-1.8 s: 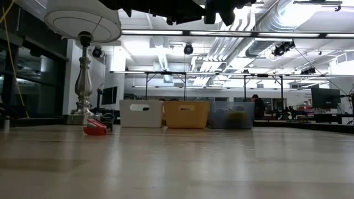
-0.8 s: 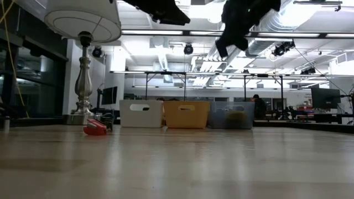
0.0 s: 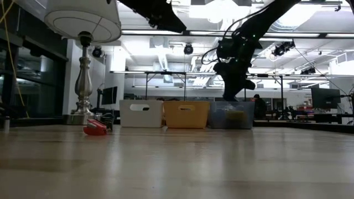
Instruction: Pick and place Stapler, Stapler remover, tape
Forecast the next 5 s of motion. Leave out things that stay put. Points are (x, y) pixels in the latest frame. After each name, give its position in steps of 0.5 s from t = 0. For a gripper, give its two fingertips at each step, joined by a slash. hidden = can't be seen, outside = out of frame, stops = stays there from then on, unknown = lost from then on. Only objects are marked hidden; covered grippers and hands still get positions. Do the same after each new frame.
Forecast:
black staple remover: (232, 102) (233, 109) hidden hidden hidden hidden hidden hidden hidden hidden hidden
robot's left gripper: (181, 32)/(185, 30) (176, 41)/(179, 39) (168, 46)/(171, 45) (134, 65)/(135, 63) (103, 72)/(107, 71) (86, 77)/(87, 77) (66, 84)/(60, 81) (35, 89)/(21, 81) (12, 85)/outside outside outside
robot's right gripper: (225, 99)/(226, 100) (227, 100)/(231, 102) (226, 92)/(231, 94) (227, 72)/(231, 75) (228, 67)/(233, 71) (229, 68)/(234, 72) (232, 69)/(237, 73) stops

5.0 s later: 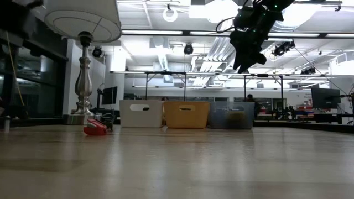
translucent white tape dispenser: hidden hidden hidden hidden hidden hidden hidden (65, 86) (111, 61) (154, 38) (167, 28)
robot's left gripper: outside outside outside outside outside outside outside (46, 99)/(48, 99) (113, 62)/(115, 61) (156, 45)/(158, 43) (168, 33)/(169, 31)
robot's right gripper: (234, 70)/(239, 73) (235, 70)/(239, 74) (236, 71)/(240, 74) (237, 71)/(241, 74) (237, 71)/(241, 75) (237, 71)/(242, 75) (237, 71)/(241, 74) (230, 65)/(232, 70) (207, 42)/(207, 49) (191, 15)/(188, 23) (178, 11)/(176, 19)

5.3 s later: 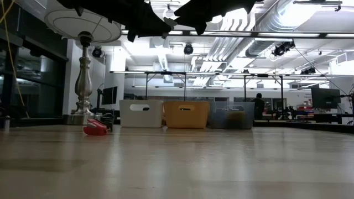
translucent white tape dispenser: (168, 27) (153, 63) (141, 94) (138, 107) hidden hidden hidden hidden hidden hidden hidden
robot's left gripper: (167, 34)/(169, 31) (148, 69)/(151, 68) (140, 98)/(143, 97) (138, 107)/(143, 106) (138, 106)/(146, 105) (135, 93)/(140, 93) (105, 91)/(112, 89) (99, 91)/(112, 87) (103, 89)/(118, 86) (102, 96)/(119, 96) (98, 106)/(116, 108)
robot's right gripper: (174, 14)/(174, 22) (180, 30)/(182, 36) (201, 40)/(202, 45) (203, 43)/(205, 47) (205, 45)/(207, 49) (207, 47)/(209, 51) (207, 47)/(209, 52) (207, 47)/(210, 52) (208, 48)/(211, 53) (209, 50)/(212, 54) (216, 56)/(219, 60)

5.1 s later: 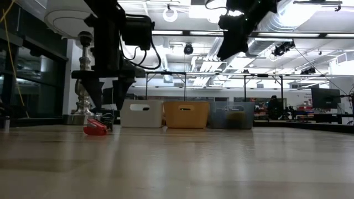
dark green tape dispenser: (107, 122) (107, 122) (107, 122) (107, 122) (107, 122) (115, 114) (138, 96) (139, 95) (142, 97) (139, 108) hidden
robot's left gripper: (99, 108)/(117, 109) (98, 112)/(120, 112) (93, 125)/(118, 127) (95, 125)/(118, 127) (99, 126)/(111, 127) (105, 123)/(113, 123) (139, 94)/(146, 93) (135, 95)/(141, 94) (140, 95)/(145, 94) (137, 105)/(142, 105) (130, 106)/(141, 106)
robot's right gripper: (217, 57)/(220, 60) (222, 60)/(224, 63) (223, 60)/(225, 63) (223, 60)/(225, 63) (223, 61)/(225, 63) (223, 61)/(226, 64) (224, 61)/(226, 64) (224, 61)/(226, 64) stops

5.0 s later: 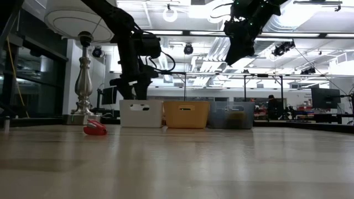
red stapler: (95, 128) (95, 128) (95, 128) (95, 128) (95, 128) (95, 128) (95, 128) (95, 128) (106, 122) (124, 113) (141, 105)
robot's left gripper: (130, 106)/(141, 106) (133, 95)/(144, 93) (126, 86)/(118, 80) (122, 81)/(98, 77) (105, 97)/(77, 93) (104, 108)/(77, 106) (101, 121)/(75, 122) (103, 129)/(85, 132) (99, 130)/(84, 132) (95, 130)/(88, 131) (130, 111)/(127, 113)
robot's right gripper: (226, 63)/(228, 65) (227, 63)/(229, 66) (228, 64)/(230, 66) (228, 64)/(230, 66) (228, 64)/(230, 66) (230, 64)/(232, 67) (230, 64)/(232, 67) (230, 64)/(232, 67) (230, 65)/(232, 67) (231, 65)/(232, 67) (233, 67)/(235, 69)

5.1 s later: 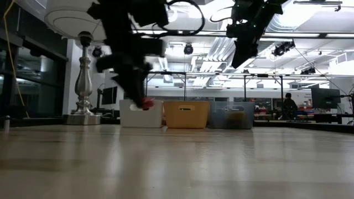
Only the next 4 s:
red stapler: (145, 103) (177, 83) (180, 90) (183, 96) hidden hidden hidden hidden hidden
robot's left gripper: (140, 105)/(138, 107) (173, 85)/(174, 86) (177, 92)/(179, 93) (179, 99)/(181, 99) (180, 99)/(182, 98) (184, 93)/(192, 90) (189, 61)/(196, 56) (170, 30)/(173, 26) (133, 23)/(133, 17)
robot's right gripper: (233, 67)/(235, 69) (233, 67)/(235, 69) (233, 67)/(235, 69) (233, 67)/(236, 69) (231, 66)/(233, 68) (230, 66)/(233, 67) (232, 67)/(235, 68) (235, 64)/(239, 67) (240, 32)/(241, 40)

